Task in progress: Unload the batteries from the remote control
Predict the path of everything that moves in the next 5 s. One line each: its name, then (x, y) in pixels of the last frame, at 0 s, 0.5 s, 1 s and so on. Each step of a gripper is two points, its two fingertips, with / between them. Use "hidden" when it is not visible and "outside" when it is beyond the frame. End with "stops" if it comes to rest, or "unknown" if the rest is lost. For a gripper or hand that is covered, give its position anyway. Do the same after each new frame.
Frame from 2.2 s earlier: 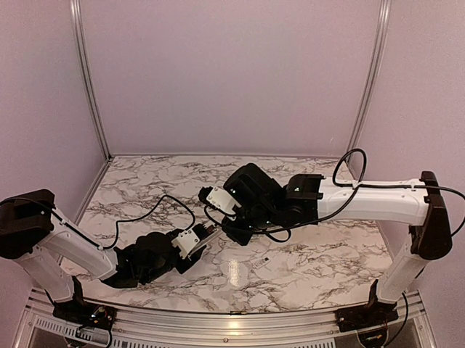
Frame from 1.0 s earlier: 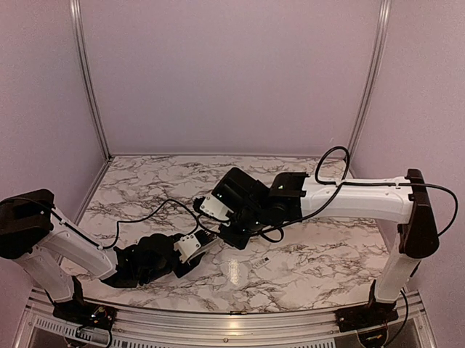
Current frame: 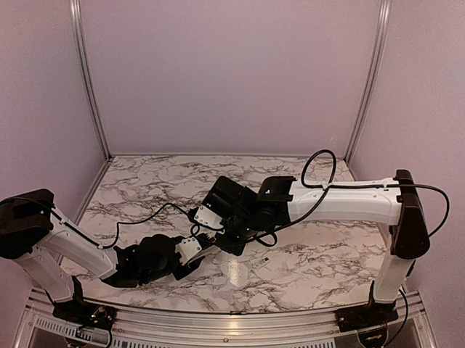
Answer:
white remote control: (203, 249) (202, 250) (203, 246) (203, 242) (200, 242) (198, 240) (200, 238) stops
small black battery: (210, 242) hidden (212, 236) (211, 236) (208, 234) (205, 232) (207, 231) stops
robot's left gripper: (194, 242)/(203, 257) (194, 242)/(203, 256) (194, 243)/(203, 258) (193, 239)/(203, 254) (190, 237)/(201, 251) (187, 235)/(197, 249) (187, 235)/(198, 248) (192, 234)/(203, 248) stops
robot's right gripper: (223, 240)/(224, 237) (221, 240)/(223, 237) (224, 242)/(225, 239) (224, 237)/(227, 234) (223, 233)/(225, 232) (218, 230)/(220, 229) (213, 231)/(216, 230) (219, 230)/(222, 229) stops

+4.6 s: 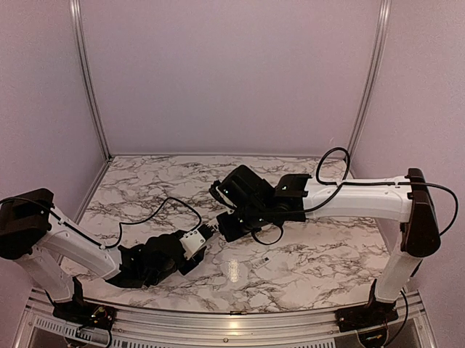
white remote control: (203, 236) (203, 237) (203, 238) (201, 242) (204, 241) (207, 237) (214, 229) (206, 232) (192, 239) (182, 244) (182, 246)
small black battery: (211, 228) (210, 229) (210, 230) (215, 240) (245, 278) (252, 288) stops
clear-handled screwdriver: (225, 229) (222, 232) (221, 234) (225, 240) (226, 238) (230, 235) hidden hidden hidden hidden hidden
robot's left gripper: (193, 234)/(205, 247) (194, 234)/(205, 248) (194, 234)/(205, 248) (195, 238)/(206, 251) (196, 237)/(206, 251) (198, 232)/(210, 245) (200, 227)/(212, 239) (201, 225)/(216, 233) (178, 243)/(194, 245) (171, 249)/(187, 249) (172, 251)/(187, 250)
robot's right gripper: (222, 229)/(224, 228) (222, 232)/(224, 230) (221, 230)/(224, 229) (225, 237)/(227, 236) (225, 236)/(228, 235) (230, 231)/(233, 229) (250, 235)/(253, 234) (276, 231)/(279, 231) (287, 225)/(291, 224) (295, 224)/(298, 224) (299, 224)/(302, 224)

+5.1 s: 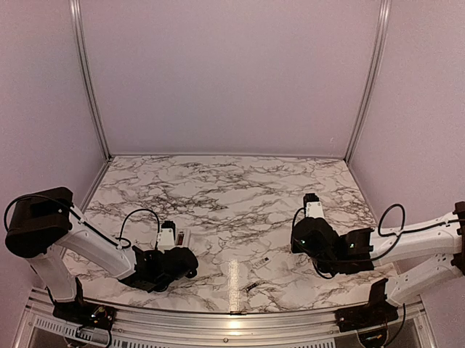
clear-handled screwdriver: hidden hidden hidden (302, 218) (298, 224) (296, 231) (296, 234) stops
robot's left gripper: (172, 251)/(187, 250) (165, 251)/(195, 251) (163, 230)/(193, 229) (137, 207)/(168, 205) (131, 203)/(161, 201) (133, 204)/(164, 204) (134, 203)/(164, 203) (134, 203)/(164, 203) (130, 201)/(161, 200) (116, 194)/(147, 191) (86, 180)/(114, 172)
robot's right gripper: (299, 224)/(302, 224) (301, 224)/(304, 223) (304, 221)/(307, 221) (301, 212)/(304, 212) (296, 215)/(299, 214) (294, 221)/(296, 220) (292, 224)/(296, 223) (290, 225)/(296, 224) (280, 207)/(308, 205) (312, 174)/(341, 177) (342, 172)/(367, 180)

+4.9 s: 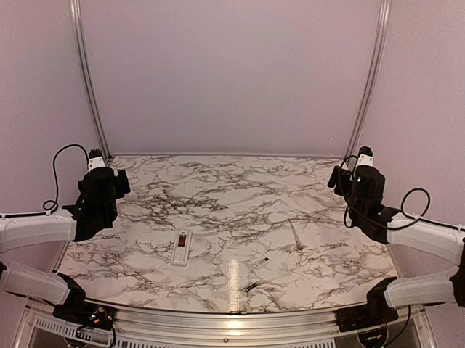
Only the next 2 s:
robot's left gripper: (90, 180)/(118, 172) (84, 185)/(111, 181) (80, 187)/(106, 181) (88, 184)/(111, 180) (91, 184)/(116, 181)
robot's right gripper: (337, 167)/(364, 176) (345, 182)/(370, 189) (346, 187)/(371, 191) (341, 192)/(365, 193) (335, 193)/(360, 191)

